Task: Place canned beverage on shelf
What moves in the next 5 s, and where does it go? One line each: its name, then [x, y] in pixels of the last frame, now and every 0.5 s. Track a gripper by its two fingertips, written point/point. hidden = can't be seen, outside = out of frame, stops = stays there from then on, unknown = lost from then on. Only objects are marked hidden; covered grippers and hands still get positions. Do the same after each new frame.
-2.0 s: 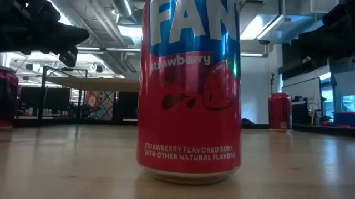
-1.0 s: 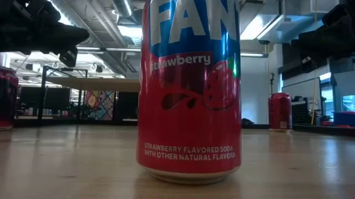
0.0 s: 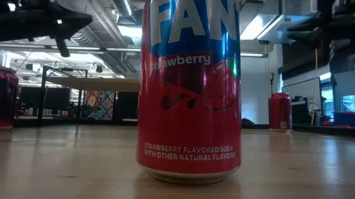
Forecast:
robot's left gripper: [92, 19]/[92, 18] [91, 27]/[91, 26] [91, 29]/[91, 28] [91, 30]/[91, 29] [91, 30]/[91, 29] [91, 30]/[91, 29] [91, 30]/[91, 30] [91, 30]/[91, 30] [91, 31]/[91, 30] [89, 31]/[89, 30] [89, 28]/[91, 19]
robot's right gripper: [288, 30]/[288, 34] [293, 23]/[296, 24] [271, 28]/[274, 29] [267, 44]/[269, 44] [275, 58]/[277, 58] [271, 71]/[283, 72] [269, 79]/[283, 80] [270, 89]/[284, 90] [272, 100]/[287, 100] [269, 94]/[277, 94] [231, 47]/[237, 52]

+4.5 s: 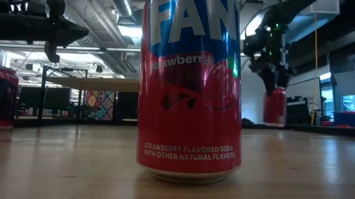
red soda can: [275, 107] hidden hidden hidden hidden [155, 24] hidden hidden hidden hidden hidden
robot's left gripper: [89, 31]/[89, 30] [89, 28]/[91, 19] [92, 28]/[95, 17] [109, 1]/outside [133, 2]/outside [143, 21]/[145, 18] [139, 17]/[140, 14] [126, 7]/[128, 4] stops
robot's right gripper: [269, 94]/[277, 94] [231, 47]/[237, 52] [202, 31]/[207, 37] [182, 11]/[185, 20] outside/[169, 11] outside/[164, 7] [162, 6]/[165, 14] [164, 34]/[166, 40] [163, 45]/[165, 49] [162, 51]/[164, 54] [163, 51]/[166, 55]

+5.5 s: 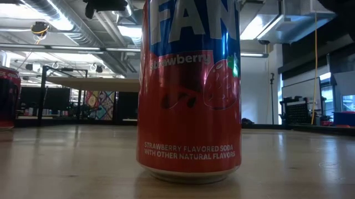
robot's left gripper: [126, 8]/[128, 4] [126, 8]/[128, 4] outside outside outside outside outside outside stops
robot's right gripper: [178, 18]/[180, 28] outside/[220, 7] outside outside outside outside outside outside stops

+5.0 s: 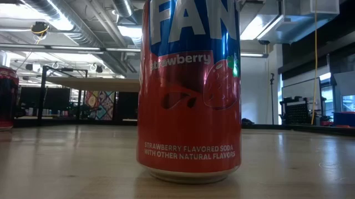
red and black Coca-Cola can: hidden hidden hidden hidden hidden hidden hidden [25, 60] [93, 88] [99, 97] [102, 98]
robot's left gripper: outside outside outside outside outside outside outside [64, 52]/[44, 35] [104, 80]/[86, 72] [113, 85]/[94, 78] [118, 80]/[91, 70]

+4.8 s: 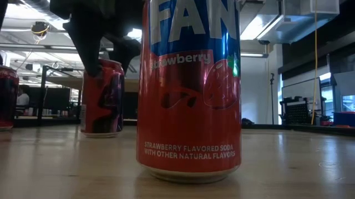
red and black Coca-Cola can: [103, 98] [100, 98] [100, 98] [100, 98] [99, 98] [98, 97] [96, 96] [95, 94] [93, 94] stops
robot's left gripper: [118, 85]/[94, 77] [111, 44]/[94, 22] [58, 34]/[53, 0] [55, 49]/[46, 17] [60, 86]/[64, 65] [69, 97]/[79, 82] [68, 98]/[78, 87] [74, 98]/[85, 87] [42, 91]/[40, 69] [63, 101]/[69, 79] [58, 112]/[68, 99]
robot's right gripper: outside outside outside [147, 38]/[158, 50] [129, 77]/[144, 83] [122, 76]/[138, 83] [119, 71]/[134, 81] [114, 62]/[130, 74] [117, 58]/[132, 70] [127, 70]/[141, 75] [120, 74]/[133, 81]

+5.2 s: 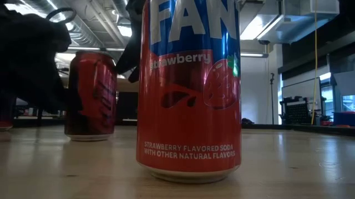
red and black Coca-Cola can: [92, 96] [97, 96] [97, 96] [97, 96] [122, 51] hidden hidden hidden hidden hidden hidden
robot's left gripper: [57, 113]/[69, 103] [55, 109]/[59, 97] [40, 74]/[29, 40] [41, 70]/[29, 33] [41, 70]/[29, 34] [43, 70]/[30, 34] [45, 70]/[34, 34] [46, 69]/[34, 34] [46, 70]/[34, 35] [46, 70]/[34, 35] [54, 65]/[46, 29]
robot's right gripper: [119, 72]/[132, 81] [115, 46]/[126, 63] [86, 46]/[105, 65] [89, 75]/[105, 85] [118, 30]/[128, 45] [150, 25]/[159, 34] [157, 34]/[166, 40] [158, 47]/[168, 52] [155, 50]/[164, 56] [157, 37]/[168, 45] [191, 12]/[197, 21]

